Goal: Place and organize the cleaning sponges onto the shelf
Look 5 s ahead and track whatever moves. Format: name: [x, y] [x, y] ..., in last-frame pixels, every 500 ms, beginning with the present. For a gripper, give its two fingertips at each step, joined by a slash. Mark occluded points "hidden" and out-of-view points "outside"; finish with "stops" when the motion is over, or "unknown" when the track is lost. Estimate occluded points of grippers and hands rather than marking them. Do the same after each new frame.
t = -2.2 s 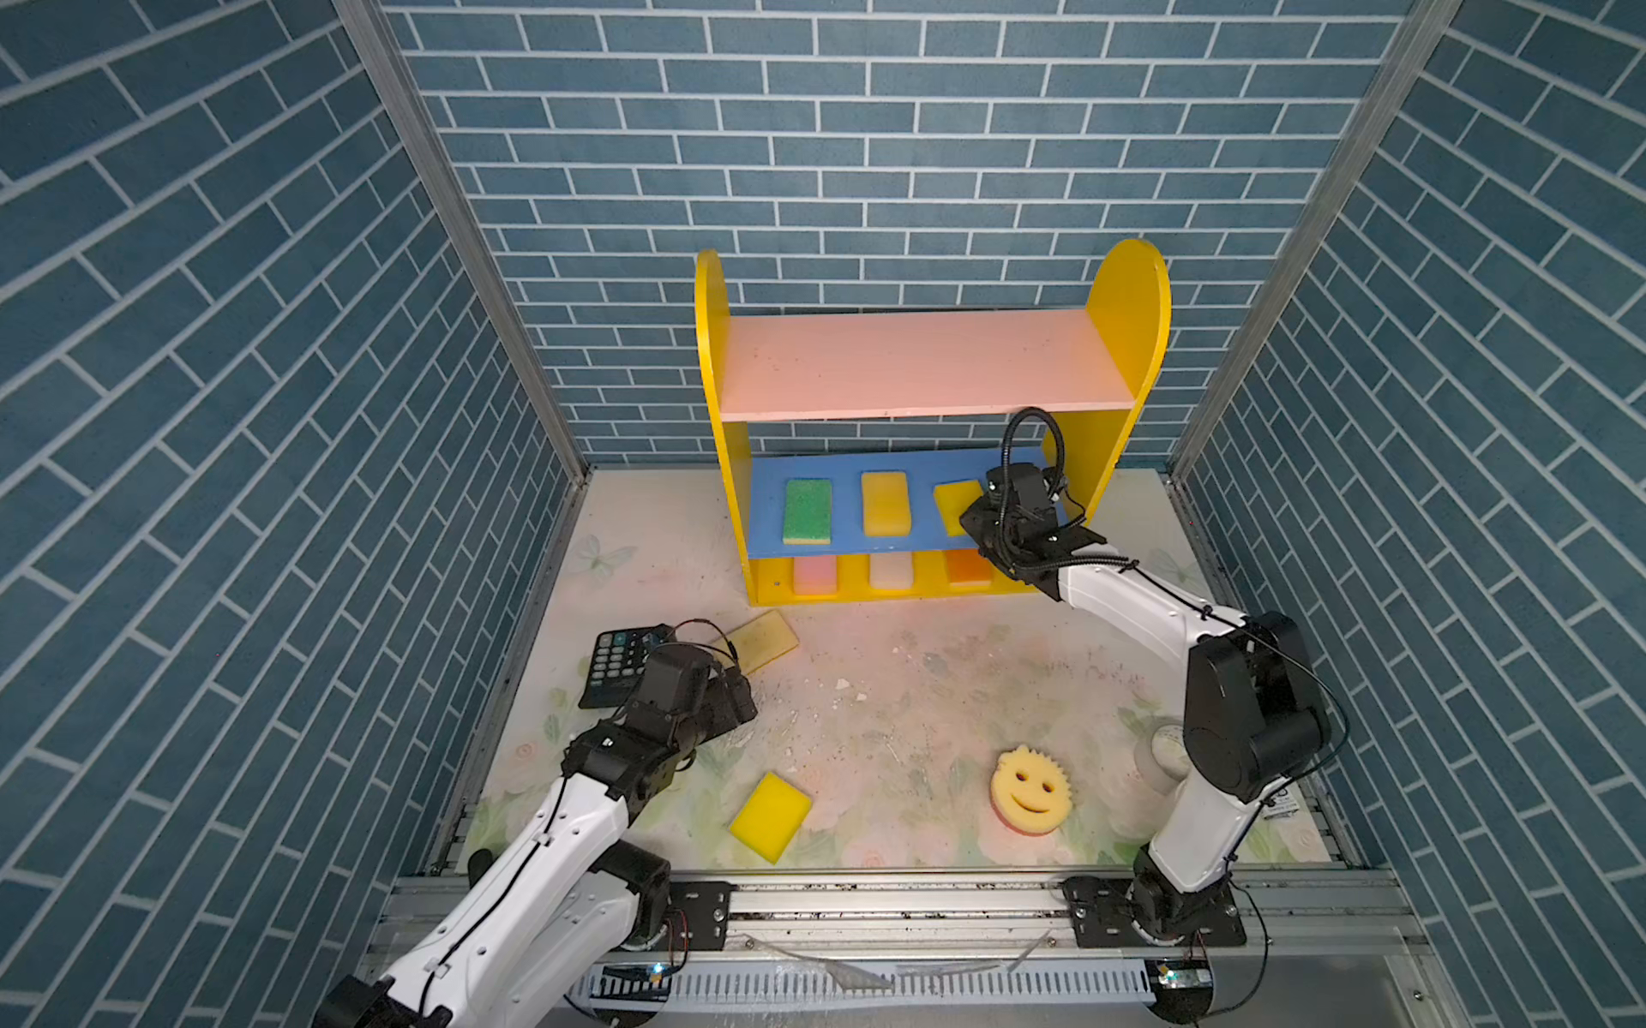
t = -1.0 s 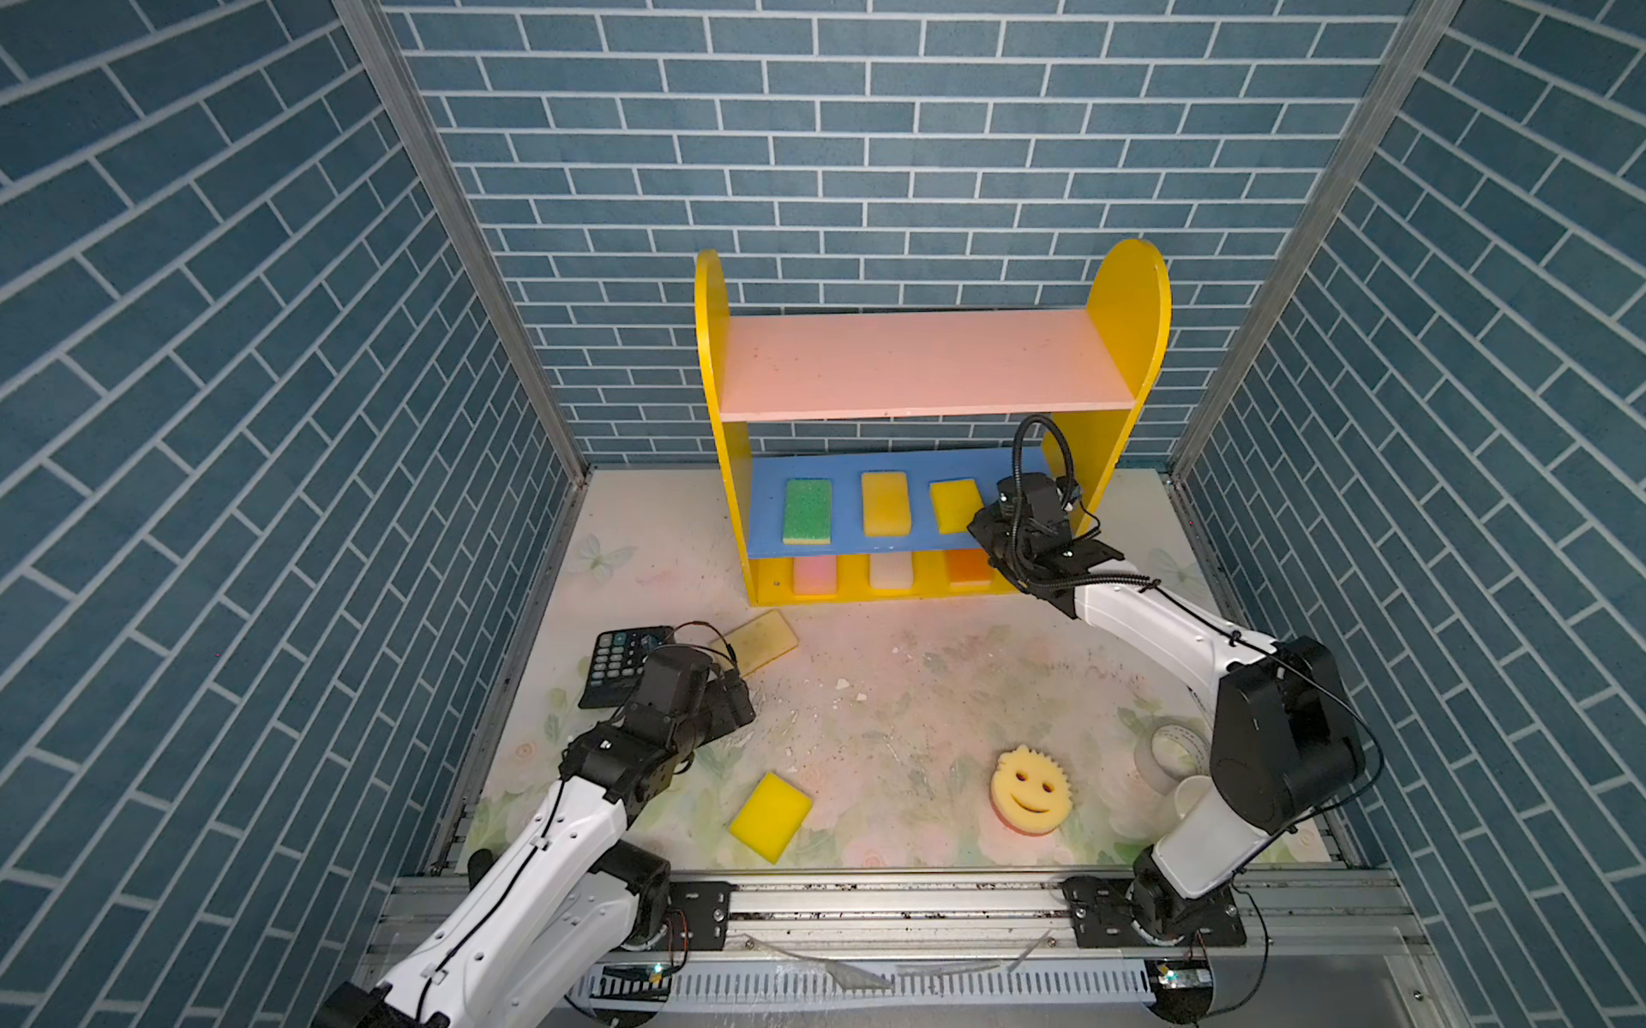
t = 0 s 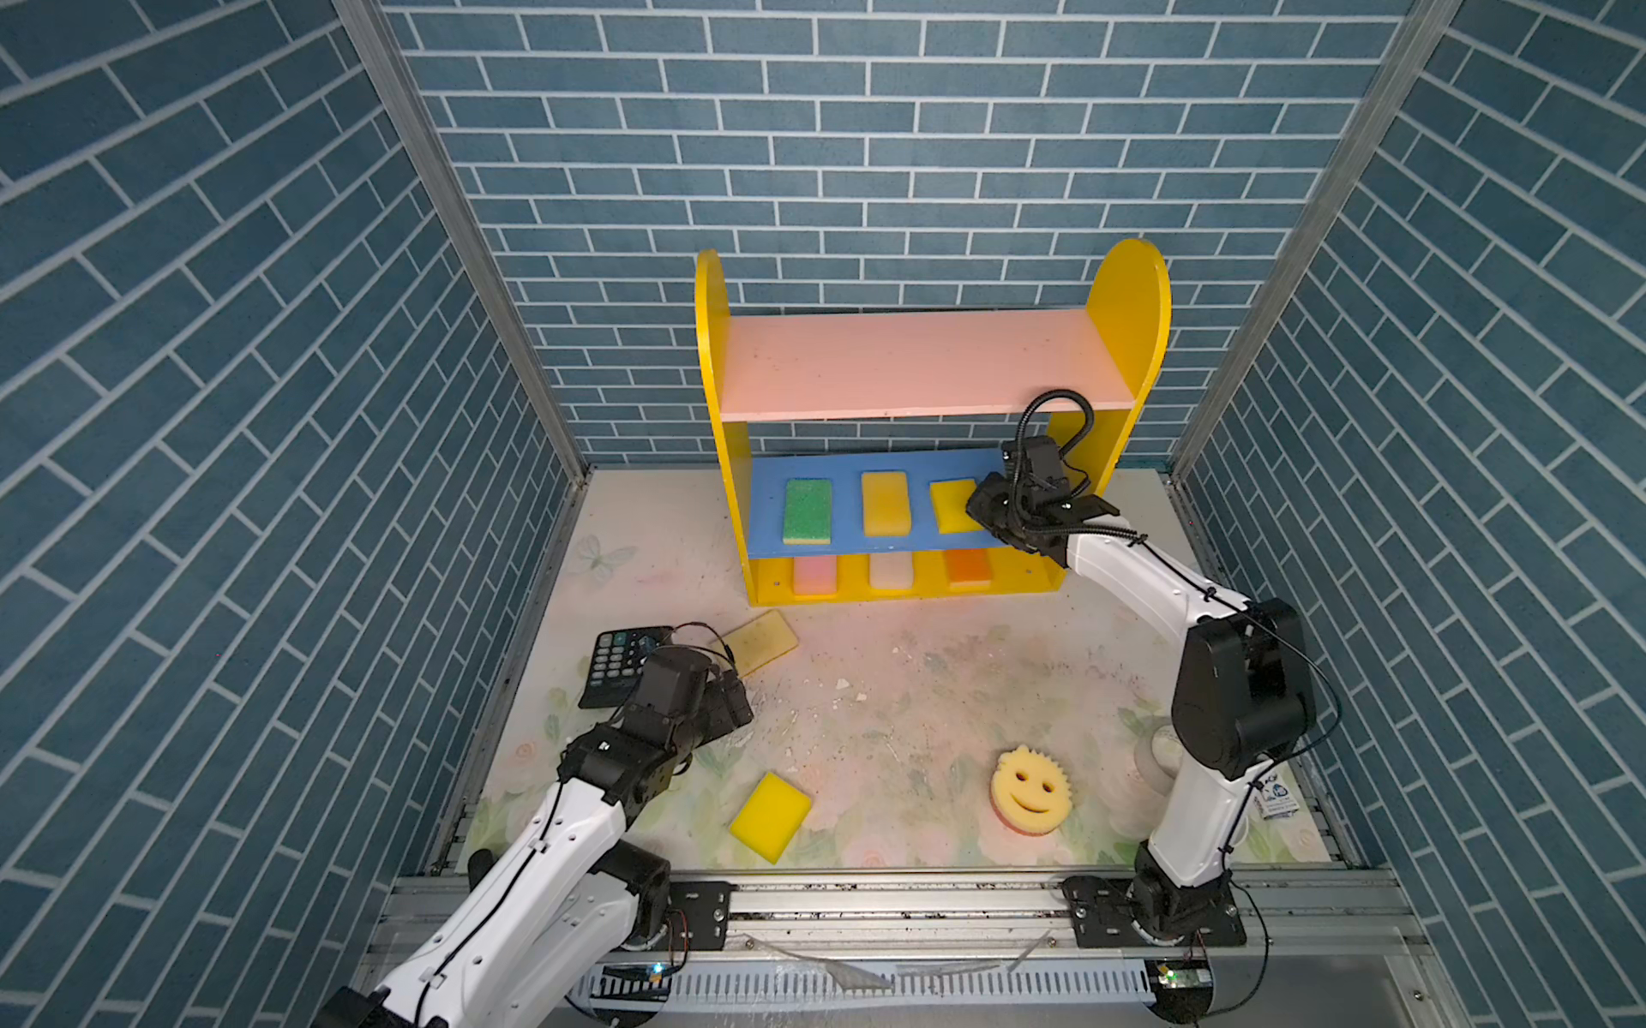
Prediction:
pale tan rectangular sponge: [759, 642] [759, 642] [759, 642] [759, 642] [759, 642] [759, 642] [759, 642] [779, 632] [782, 635] stops
robot's left gripper: [685, 713]/[742, 687] [685, 714]/[742, 688] [685, 714]/[742, 688] [685, 715]/[742, 689] [681, 716]/[740, 691] [694, 690]/[739, 667] [719, 666]/[746, 652] [774, 674]/[782, 670] [728, 662]/[779, 645] [730, 668]/[770, 654] [777, 684]/[810, 672]
robot's right gripper: [972, 499]/[987, 510] [973, 501]/[983, 509] [978, 504]/[988, 512] [978, 502]/[991, 513] [988, 482]/[1007, 498] [989, 529]/[1007, 541] [997, 536]/[1016, 547] [965, 554]/[984, 564] [892, 622]/[912, 628] [855, 640]/[876, 643] [850, 636]/[877, 640]

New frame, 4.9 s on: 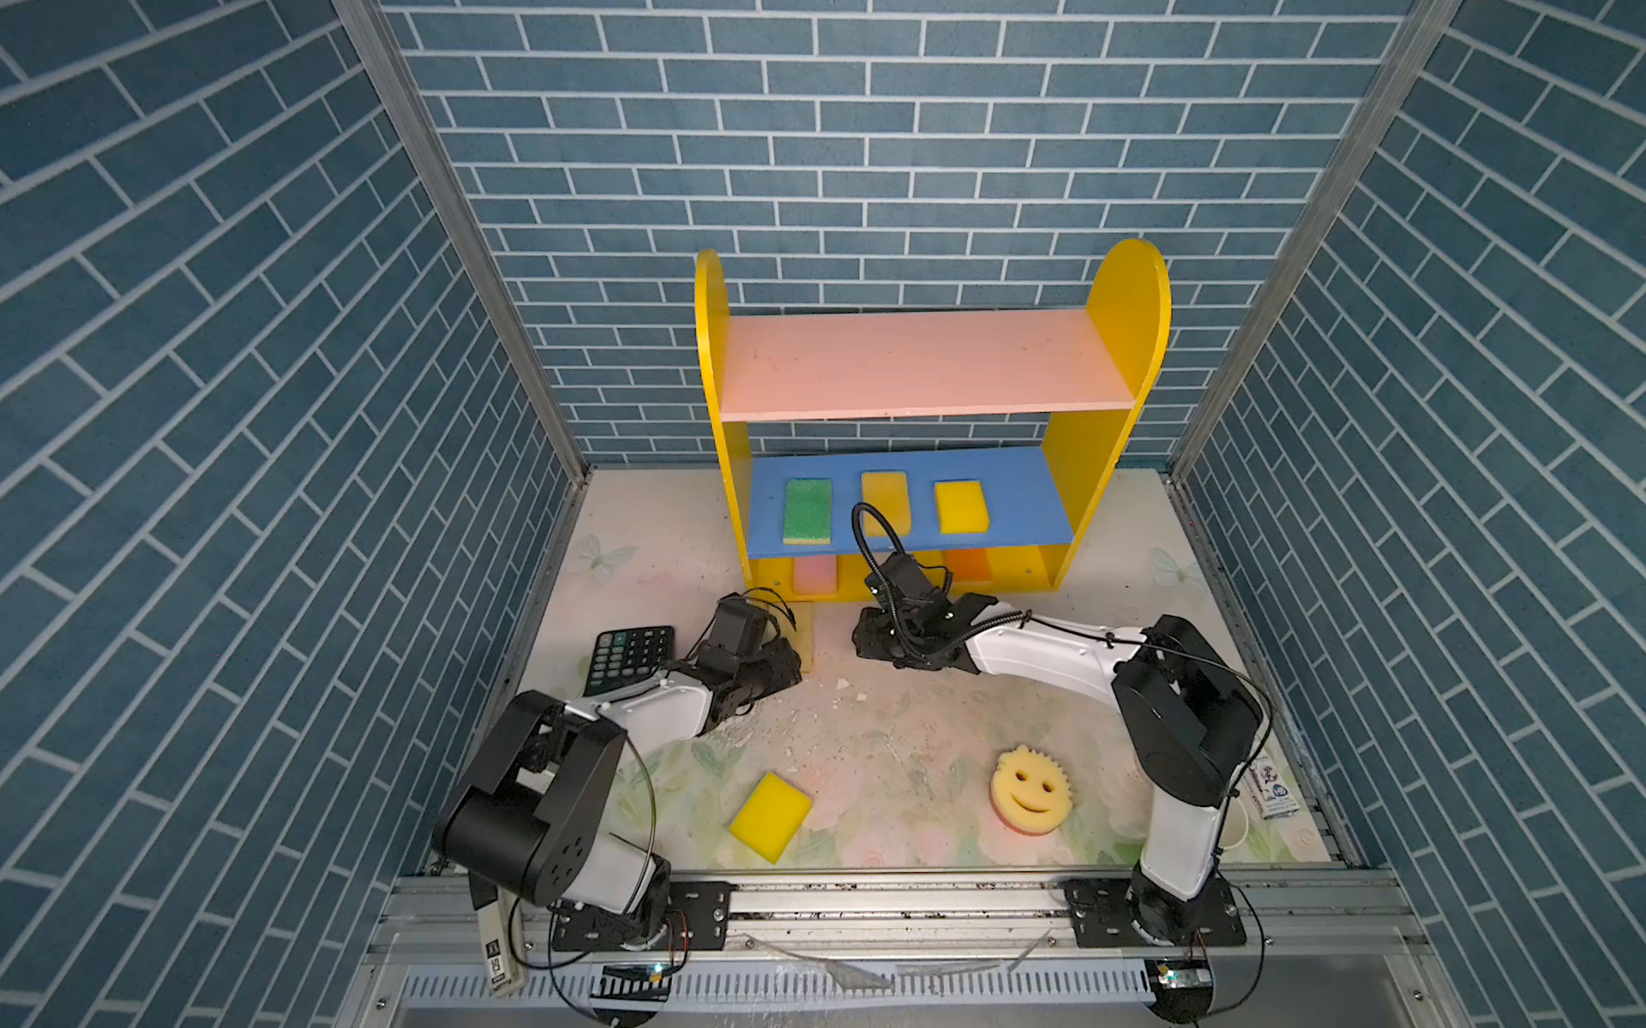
pale tan rectangular sponge: [792, 640] [792, 640] [792, 640] [787, 642] [781, 580] [774, 496] [783, 425] [796, 364] [824, 321] [809, 335] [802, 348]
robot's left gripper: [767, 673]/[799, 659] [761, 680]/[799, 667] [676, 698]/[731, 674] [677, 706]/[733, 682] [658, 669]/[719, 646] [636, 616]/[704, 594] [633, 583]/[702, 561] [647, 626]/[713, 604] [648, 623]/[714, 604] [654, 623]/[720, 605] [662, 621]/[729, 604]
robot's right gripper: [854, 637]/[876, 640] [829, 633]/[856, 637] [793, 645]/[819, 645] [803, 653]/[803, 653] [807, 597]/[807, 597] [798, 502]/[798, 501] [813, 438]/[813, 438] [828, 379]/[829, 379] [847, 336]/[847, 336] [822, 363]/[822, 363] [812, 365]/[828, 364]

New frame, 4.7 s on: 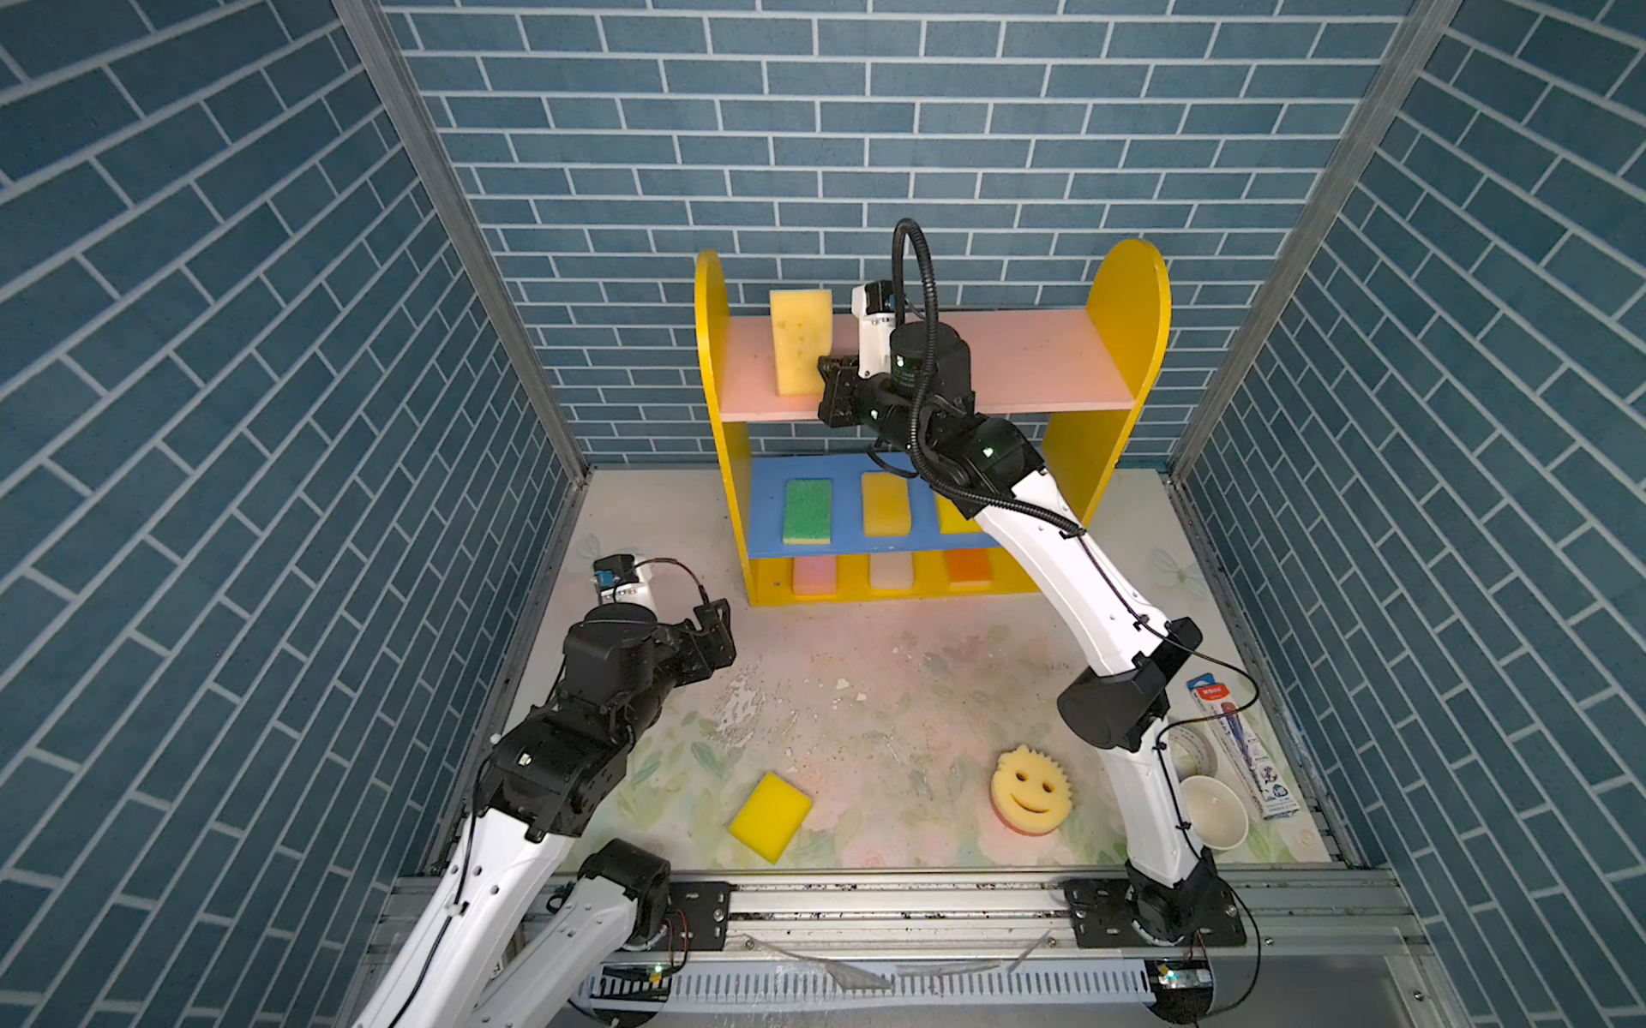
robot's right gripper: [819, 362]/[819, 362] [812, 365]/[828, 365] [810, 366]/[828, 366] [813, 363]/[835, 363] [833, 384]/[856, 379] [819, 412]/[819, 412] [827, 397]/[828, 397] [831, 394]/[831, 394] [858, 370]/[858, 370] [845, 373]/[845, 373] [831, 379]/[831, 379]

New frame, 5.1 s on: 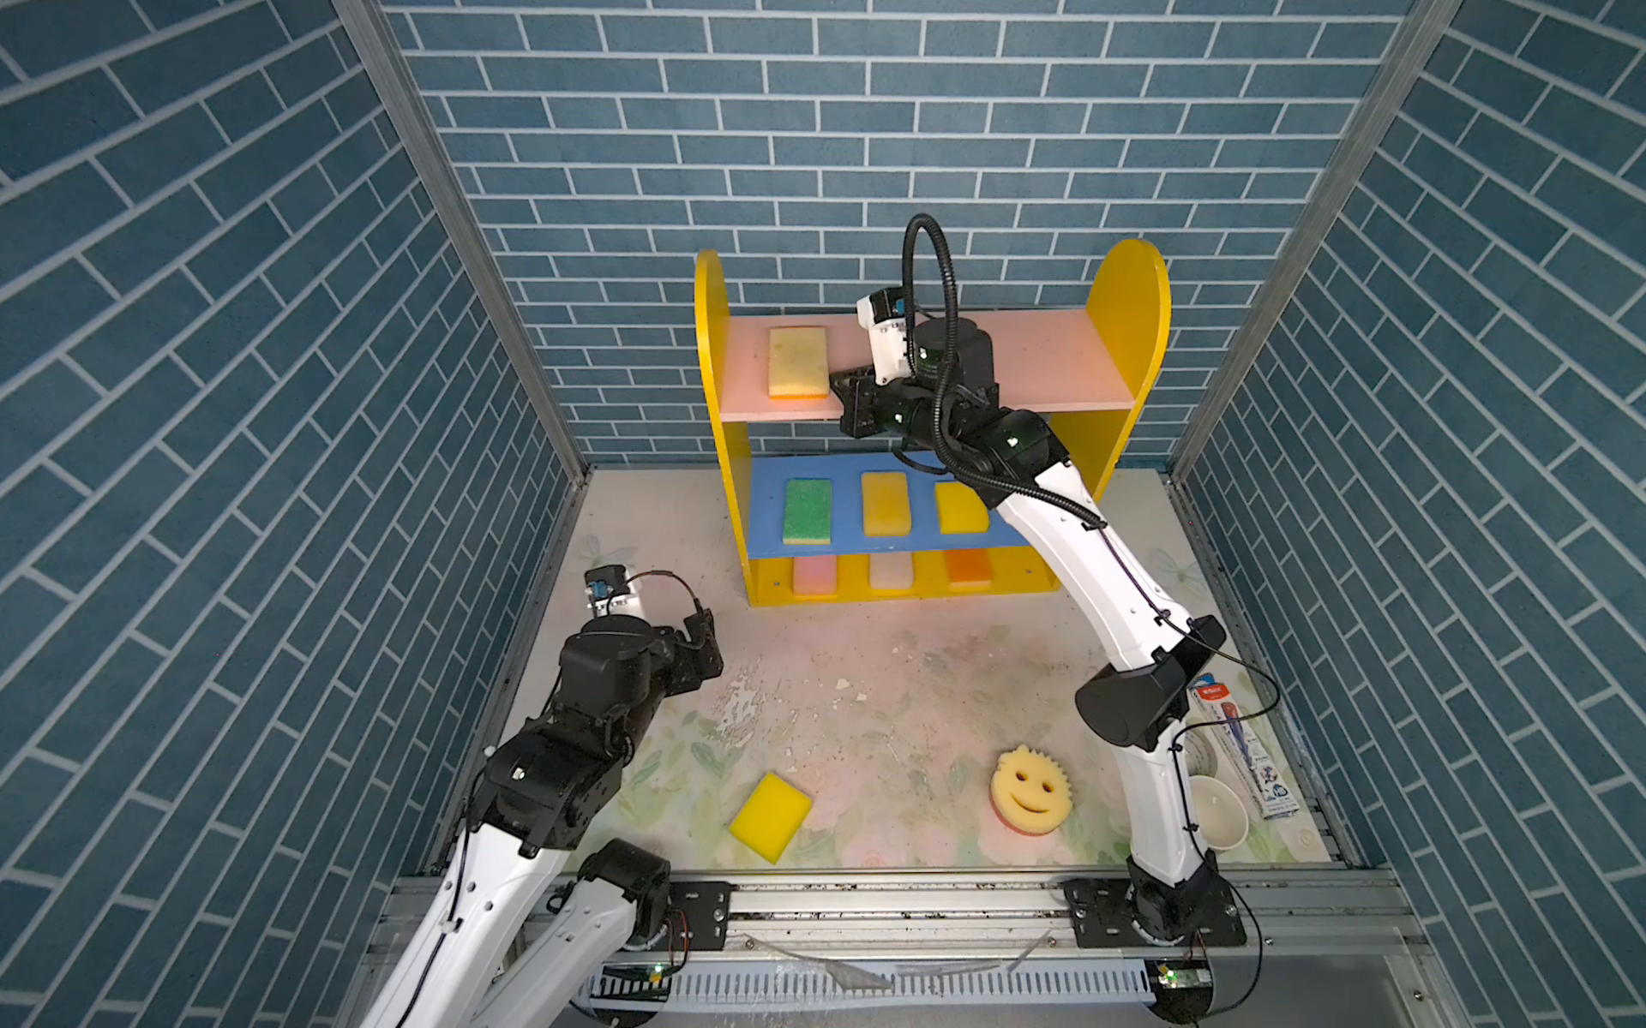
bright yellow square sponge: [769, 815] [769, 815] [769, 815] [769, 815] [769, 815] [789, 730] [759, 632] [730, 607] [716, 596] [718, 592] [737, 583]
robot's left gripper: [639, 632]/[710, 614] [639, 632]/[710, 615] [677, 688]/[742, 676] [730, 772]/[779, 755] [746, 802]/[779, 789] [780, 712]/[781, 712] [750, 606]/[751, 606] [686, 591]/[688, 591] [692, 579]/[694, 578] [693, 584]/[695, 583] [657, 599]/[706, 573]
robot's right gripper: [828, 381]/[828, 381] [831, 381]/[831, 381] [881, 409]/[881, 409] [892, 428]/[892, 428] [895, 431]/[895, 431] [880, 442]/[880, 442] [804, 563]/[830, 544] [745, 593]/[772, 568] [714, 642]/[740, 615] [707, 598]/[726, 583] [724, 580]/[724, 579]

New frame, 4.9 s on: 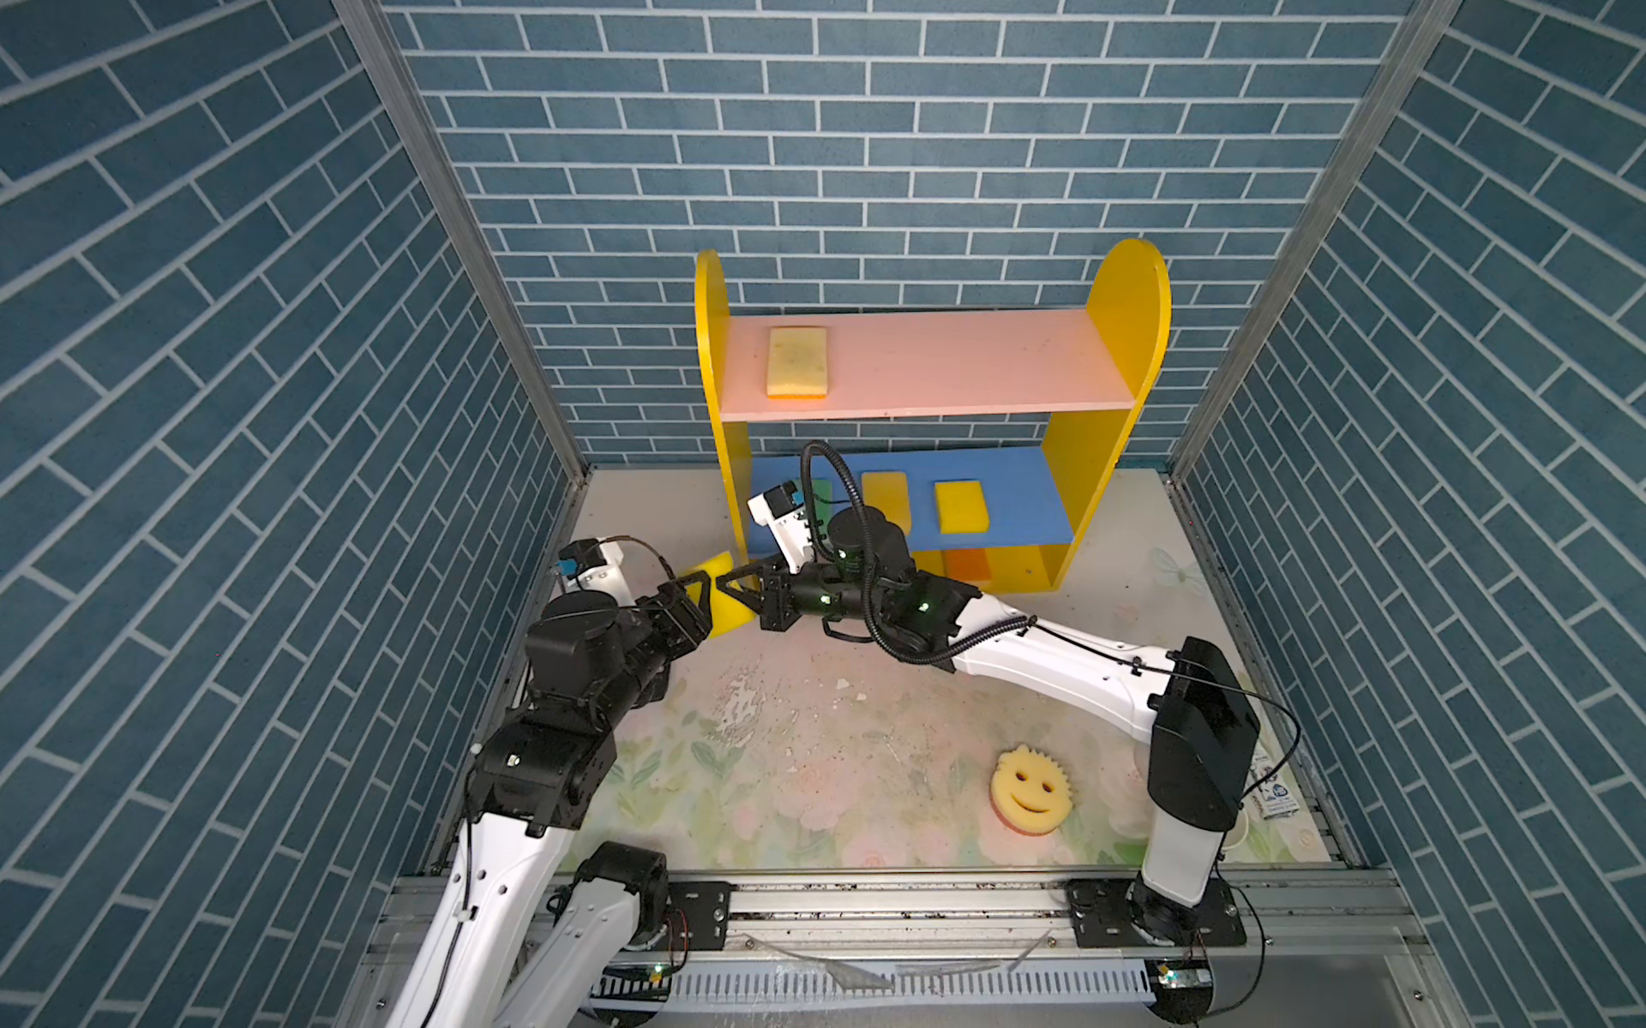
bright yellow square sponge: [720, 596] [804, 526] [869, 406] [882, 382] [886, 368] [879, 369] stops
robot's left gripper: [671, 594]/[706, 576] [616, 622]/[679, 593] [607, 630]/[675, 601] [604, 632]/[672, 603] stops
robot's right gripper: [718, 582]/[718, 582] [809, 516]/[810, 515] [879, 396]/[880, 396] [896, 354]/[897, 354] [892, 364]/[892, 364] [886, 364]/[887, 364] [885, 363]/[894, 363] [881, 355]/[906, 354] [882, 350]/[908, 349] [858, 349]/[858, 349] [849, 389]/[849, 389]

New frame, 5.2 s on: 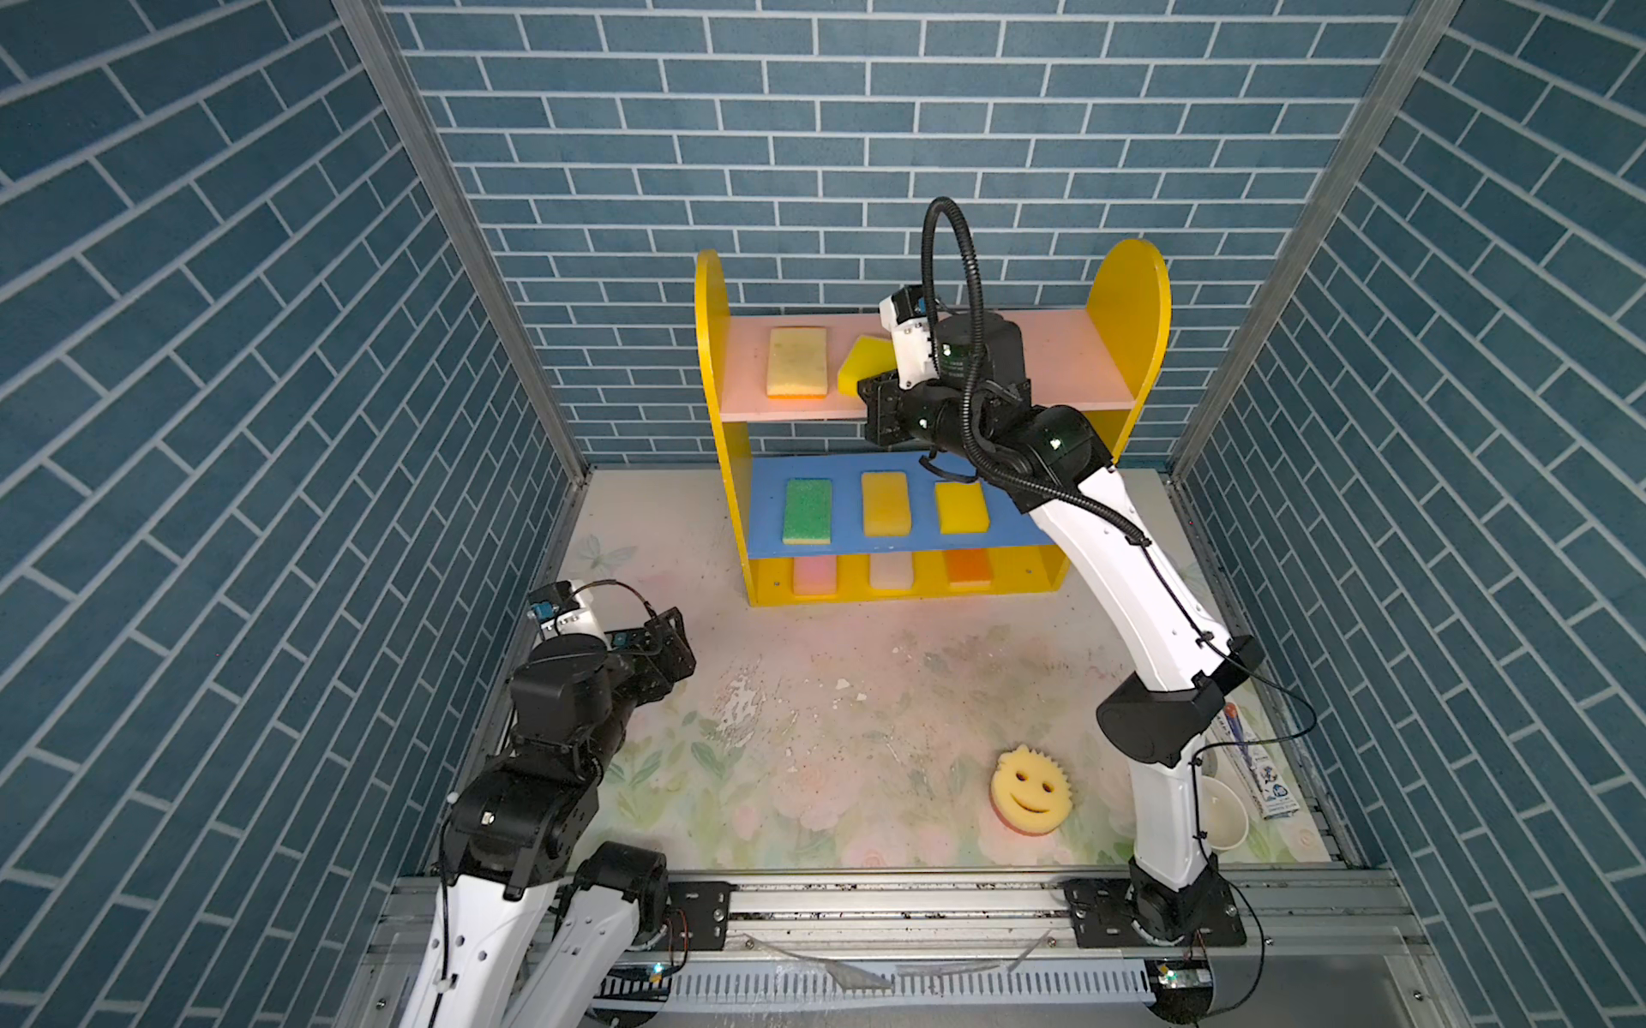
robot's left gripper: [609, 643]/[678, 613] [610, 643]/[679, 613] [610, 643]/[679, 613] [610, 643]/[679, 613] [610, 643]/[679, 613] [611, 642]/[680, 612] [611, 643]/[680, 612] [611, 643]/[680, 612] [611, 642]/[680, 612] [611, 643]/[681, 612] [665, 634]/[720, 615]
robot's right gripper: [861, 386]/[861, 385] [880, 381]/[880, 381] [890, 391]/[890, 390] [914, 386]/[914, 386] [930, 384]/[931, 384] [946, 353]/[947, 353] [946, 358]/[947, 358] [929, 370]/[929, 370] [924, 372]/[924, 372] [942, 381]/[942, 381] [1035, 469]/[1038, 469]

